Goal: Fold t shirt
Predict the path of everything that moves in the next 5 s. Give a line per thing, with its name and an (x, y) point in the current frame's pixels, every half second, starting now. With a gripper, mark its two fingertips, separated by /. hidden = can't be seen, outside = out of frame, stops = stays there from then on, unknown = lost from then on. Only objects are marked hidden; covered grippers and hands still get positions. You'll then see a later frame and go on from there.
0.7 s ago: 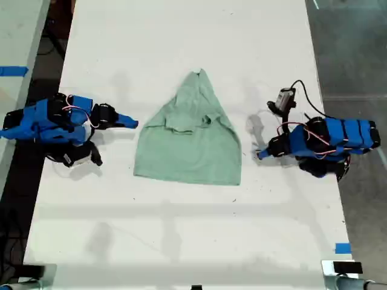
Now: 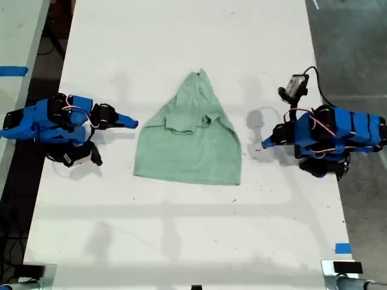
green t-shirt: (190, 140) (194, 140) (198, 141) (199, 141) (196, 141) (192, 140) stops
robot's left gripper: (139, 126)/(140, 126) (139, 126)/(139, 126) (139, 126)/(139, 126) (139, 126)/(139, 126) (139, 126)/(139, 126) (139, 126)/(139, 126) (139, 126)/(139, 126) (137, 131)/(138, 129) (134, 146)/(136, 144) stops
robot's right gripper: (266, 146)/(265, 146) (251, 146)/(241, 145) (241, 154)/(238, 154) (248, 147)/(247, 147) (208, 144)/(207, 144) (204, 146)/(196, 148) (249, 139)/(248, 140) (261, 152)/(261, 152) stops

